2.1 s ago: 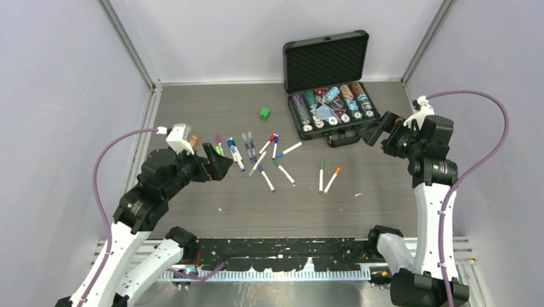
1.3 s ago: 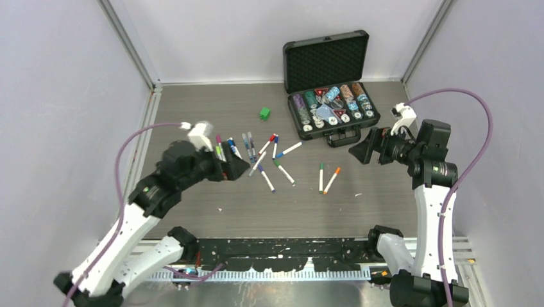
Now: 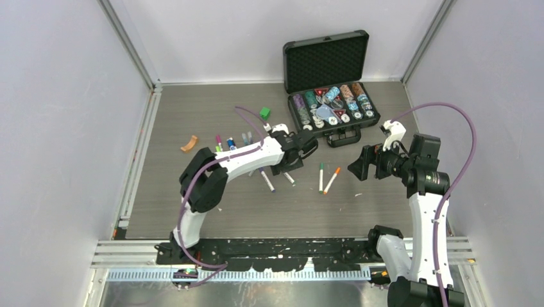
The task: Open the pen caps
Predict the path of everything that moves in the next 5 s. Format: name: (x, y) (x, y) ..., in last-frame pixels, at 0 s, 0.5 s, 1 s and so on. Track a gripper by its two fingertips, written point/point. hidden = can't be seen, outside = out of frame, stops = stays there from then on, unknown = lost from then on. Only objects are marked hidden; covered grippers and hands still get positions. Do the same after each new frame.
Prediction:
white marker with green cap: (285, 172) (284, 173) (283, 173) (283, 173) (286, 172) (305, 166) (318, 160) (320, 155) (323, 153) stops
green marker cap: hidden hidden hidden hidden hidden (302, 155) (316, 148) (317, 142) stops
robot's left gripper: (279, 171)/(293, 167) (280, 176)/(288, 173) (281, 174)/(286, 173) (283, 174)/(284, 173) (286, 172)/(287, 172) (305, 168)/(305, 167) (318, 163)/(318, 162) (321, 157)/(322, 157) (323, 155)/(324, 155) (322, 159)/(326, 156) (307, 155)/(323, 152)
robot's right gripper: (350, 167)/(370, 160) (349, 168)/(370, 161) (349, 168)/(369, 162) (347, 169)/(366, 163) (335, 173)/(349, 167) (322, 165)/(330, 167) (320, 160)/(326, 164) (317, 164)/(322, 167) (317, 167)/(320, 169) (318, 168)/(319, 169) (321, 170)/(322, 171)

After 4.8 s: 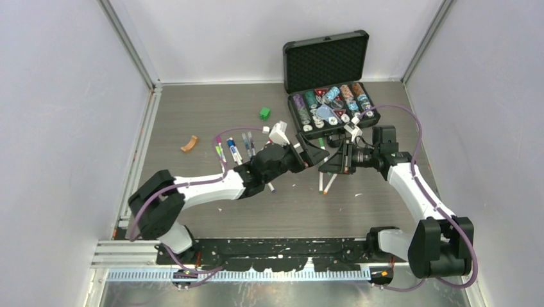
white marker with green cap: (326, 154) (327, 157) (330, 169) (330, 170) (330, 172) (331, 173) (326, 168) (327, 171) (340, 163) (374, 150) (375, 162)
green marker cap: (321, 142) (321, 146) (323, 158) (322, 161) (322, 162) (321, 164) (315, 161) (287, 123) (282, 121) (290, 151) (284, 169)
robot's left gripper: (312, 159)/(328, 152) (294, 155)/(309, 155) (296, 158)/(308, 162) (314, 155)/(322, 157) (322, 157)/(325, 158) (320, 156)/(320, 156) (310, 152)/(310, 152) (290, 127)/(290, 127) (276, 112)/(276, 112) (287, 146)/(287, 146) (282, 166)/(282, 166)
robot's right gripper: (320, 169)/(321, 170) (326, 174)/(327, 173) (332, 185)/(333, 183) (332, 187)/(333, 185) (332, 187)/(333, 185) (332, 186)/(332, 184) (329, 178)/(330, 176) (330, 180)/(331, 178) (338, 179)/(340, 177) (375, 160)/(378, 160) (377, 171)/(380, 170)

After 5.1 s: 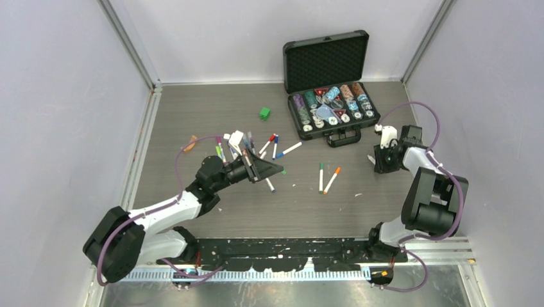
green marker cap: (283, 172) (284, 173) (293, 165) (306, 161) (311, 158) (313, 157) (314, 154) stops
robot's left gripper: (281, 167)/(282, 167) (282, 169)/(282, 169) (290, 165)/(291, 164) (307, 157)/(308, 157) (312, 156)/(313, 156) (313, 153)/(314, 153) (314, 150)/(315, 150) stops
robot's right gripper: (376, 170)/(381, 169) (373, 171)/(381, 170) (377, 153)/(388, 150) (364, 161)/(378, 158) stops

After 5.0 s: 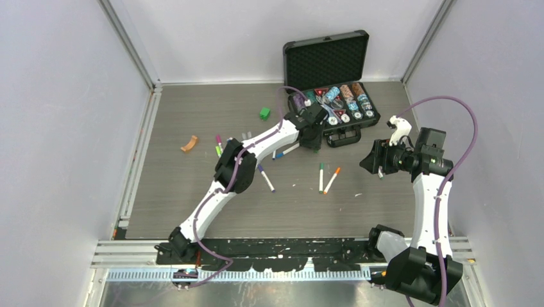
green marker cap: (316, 151) hidden hidden hidden hidden hidden hidden (202, 123) (202, 123) hidden hidden
robot's left gripper: (312, 147)/(319, 148) (311, 149)/(315, 149) (311, 149)/(313, 150) (310, 147)/(312, 148) (260, 128)/(262, 128) (219, 113)/(221, 112) (202, 122)/(204, 122) (200, 123)/(204, 122) (201, 124)/(210, 122) (216, 128)/(229, 117) (253, 155)/(269, 149)

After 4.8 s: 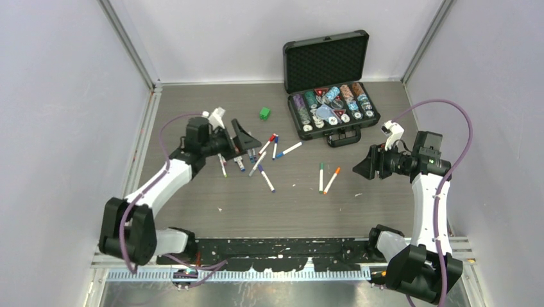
white marker with green cap: (321, 178) (321, 178) (321, 178) (321, 178) (319, 177) (318, 177) (316, 176) (311, 170) (306, 164) (312, 158) (317, 156)
robot's left gripper: (246, 152)/(260, 143) (275, 171)/(296, 169) (297, 178)/(319, 178) (307, 175)/(324, 176) (311, 172)/(326, 174) (312, 173)/(325, 175) (315, 174)/(321, 175) (311, 177)/(312, 178) (306, 161)/(306, 161) (315, 151)/(315, 151) (318, 153)/(319, 153)
robot's right gripper: (354, 169)/(365, 165) (356, 169)/(367, 166) (360, 168)/(373, 165) (361, 167)/(373, 165) (360, 167)/(373, 165) (360, 167)/(373, 165) (359, 168)/(372, 165) (354, 170)/(365, 167) (324, 168)/(331, 164) (317, 161)/(321, 160) (316, 160)/(318, 160)

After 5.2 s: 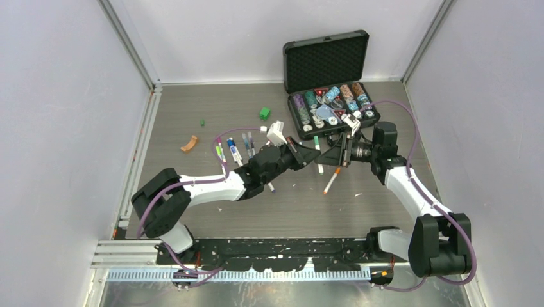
white marker with green cap: (319, 155) (320, 156) (321, 156) (323, 161) (325, 168) stops
robot's left gripper: (318, 152)/(319, 152) (321, 152)/(321, 151) (319, 153)/(324, 151) (307, 148)/(322, 147) (298, 157)/(313, 157) (310, 161)/(322, 161) (317, 158)/(325, 157) (319, 156)/(323, 155) (321, 154)/(324, 153) (322, 154)/(323, 153) (312, 148)/(313, 148)
robot's right gripper: (315, 160)/(317, 160) (315, 163)/(316, 163) (315, 165)/(316, 165) (318, 170)/(318, 170) (322, 177)/(323, 176) (323, 178)/(324, 177) (323, 179)/(324, 178) (323, 179)/(324, 178) (323, 179)/(324, 178) (323, 179)/(324, 178) (321, 174)/(322, 172)

